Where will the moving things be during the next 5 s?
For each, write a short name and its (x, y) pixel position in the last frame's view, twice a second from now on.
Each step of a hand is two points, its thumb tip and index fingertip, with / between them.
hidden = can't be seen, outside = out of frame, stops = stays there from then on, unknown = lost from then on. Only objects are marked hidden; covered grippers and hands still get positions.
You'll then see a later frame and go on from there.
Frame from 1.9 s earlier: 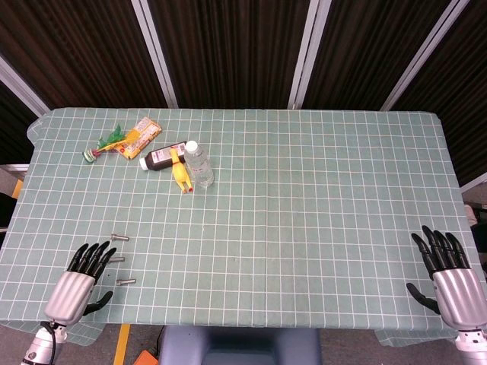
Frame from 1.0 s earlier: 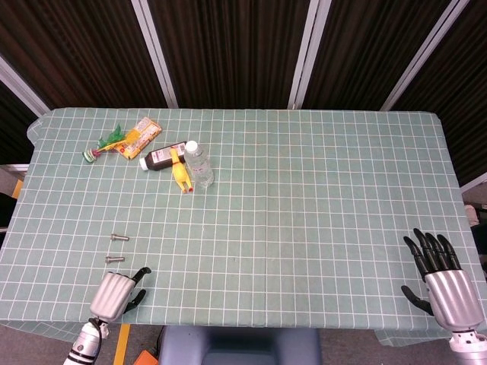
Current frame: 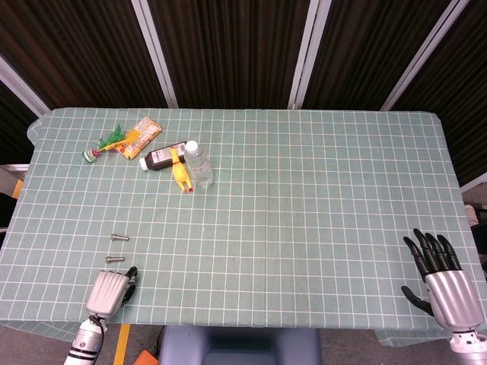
silver metal bolt: (126, 282) (126, 282) (123, 281) (119, 278) (115, 276) (114, 275) (114, 275) hidden hidden hidden hidden
left robot hand: (134, 285)/(136, 275) (134, 284)/(135, 277) (130, 282)/(130, 277) (123, 280)/(122, 275) (119, 279)/(120, 270) (116, 275)/(118, 262) (123, 268)/(125, 256) (130, 264)/(133, 249) (130, 260)/(135, 243) (129, 259)/(132, 246) (127, 260)/(130, 249)

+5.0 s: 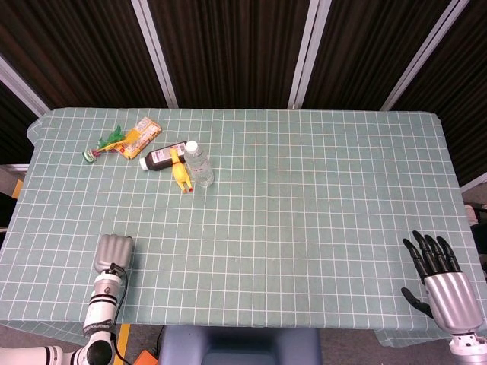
silver metal bolt: hidden hidden hidden hidden hidden (130, 252) (125, 253) (125, 252) (121, 252) (116, 253) (112, 252)
left robot hand: (127, 260)/(130, 249) (126, 261)/(129, 252) (124, 261)/(127, 254) (126, 260)/(128, 253) (133, 258)/(134, 251) (136, 254)/(137, 248) (130, 255)/(130, 249) (128, 254)/(128, 248) (124, 253)/(124, 247) (120, 254)/(118, 248) (115, 253)/(114, 248)

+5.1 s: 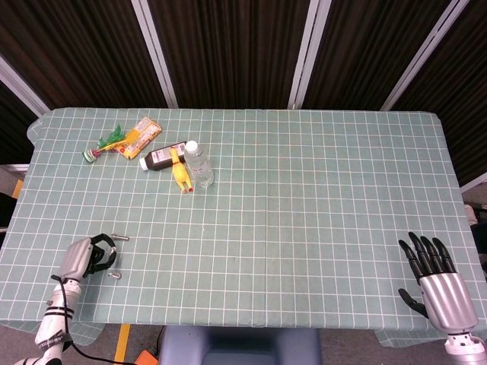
left robot hand: (114, 252)/(113, 247) (111, 253)/(110, 248) (108, 254)/(108, 249) (108, 255)/(108, 245) (105, 255)/(106, 242) (102, 252)/(103, 236) (110, 245)/(113, 228) (131, 242)/(134, 223) (137, 241)/(140, 224) (132, 241)/(135, 226) (129, 240)/(132, 229)

